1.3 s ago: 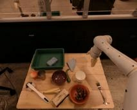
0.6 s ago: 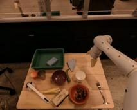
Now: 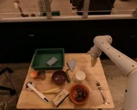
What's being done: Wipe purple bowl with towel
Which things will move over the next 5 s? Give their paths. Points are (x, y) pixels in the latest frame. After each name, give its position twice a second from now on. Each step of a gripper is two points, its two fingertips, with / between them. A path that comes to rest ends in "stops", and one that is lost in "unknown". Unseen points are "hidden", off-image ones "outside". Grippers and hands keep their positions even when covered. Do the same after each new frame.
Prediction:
robot's right gripper: (91, 66)/(86, 55) (91, 66)/(86, 55) (91, 66)/(86, 55) (86, 67)/(80, 56) (84, 67)/(78, 56) (82, 66)/(76, 56) (80, 67)/(74, 57) (78, 68)/(71, 58) (77, 68)/(70, 59) (77, 69)/(70, 60) (77, 69)/(70, 60)

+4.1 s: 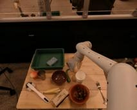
robot's right gripper: (77, 69)/(70, 59) (77, 69)/(70, 60) (77, 69)/(70, 60) (77, 69)/(70, 60) (77, 69)/(69, 60) (77, 69)/(69, 61) (75, 69)/(69, 63) (74, 67)/(72, 65) (73, 67)/(72, 66) (74, 66)/(73, 65) (74, 65)/(73, 65)

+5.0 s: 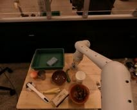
grey towel: (74, 65) (73, 66) (72, 66) (71, 66) (71, 67) (70, 67) (69, 67) (68, 67) (67, 68) (67, 68) (66, 68)
robot's right gripper: (74, 65)/(73, 65) (74, 65)/(74, 64) (74, 64)/(74, 63) (74, 63)/(73, 62) (74, 63)/(72, 62) (72, 63)/(71, 62) (71, 64)/(70, 63) (69, 65)/(69, 64) (68, 65)/(67, 65) (66, 67)/(65, 66) (65, 68)/(64, 67)

